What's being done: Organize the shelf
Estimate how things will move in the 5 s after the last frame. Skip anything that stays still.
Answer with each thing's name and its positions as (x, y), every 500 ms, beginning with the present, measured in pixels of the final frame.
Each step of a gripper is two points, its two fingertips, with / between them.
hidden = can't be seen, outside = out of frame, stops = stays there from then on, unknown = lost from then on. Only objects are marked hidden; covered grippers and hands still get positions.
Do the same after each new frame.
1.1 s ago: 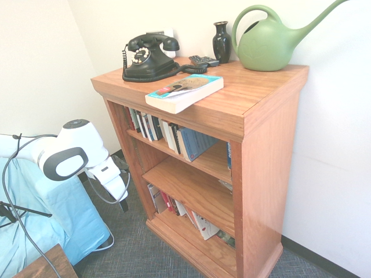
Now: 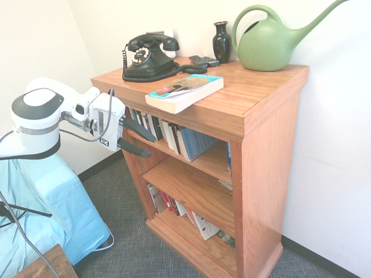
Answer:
turquoise paperback book: (185, 92) (185, 92) (185, 92) (185, 92) (185, 92) (186, 91) (187, 91) (184, 88) (174, 98) (150, 127) (142, 153)
gripper: (154, 143)/(148, 156) (140, 102)/(143, 125) (152, 93)/(154, 117) (167, 89)/(167, 113) (177, 86)/(176, 110) (177, 84)/(176, 105) (177, 92)/(177, 100) (176, 92)/(176, 97) (157, 90)/(157, 94) (117, 115)/(117, 117) (124, 170)/(124, 169)

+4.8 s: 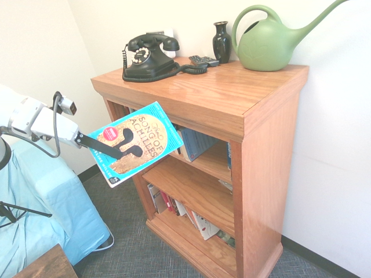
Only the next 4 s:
turquoise paperback book: (136, 144) (150, 167) (168, 173) (186, 158) (192, 154) (195, 152) (198, 149) (201, 147) (200, 147)
gripper: (119, 154)/(119, 154) (135, 178)/(134, 178) (158, 182)/(156, 182) (177, 165)/(175, 164) (183, 160)/(181, 159) (189, 156)/(187, 155) (193, 150)/(191, 150) (193, 151)/(191, 150) (195, 152)/(187, 150)

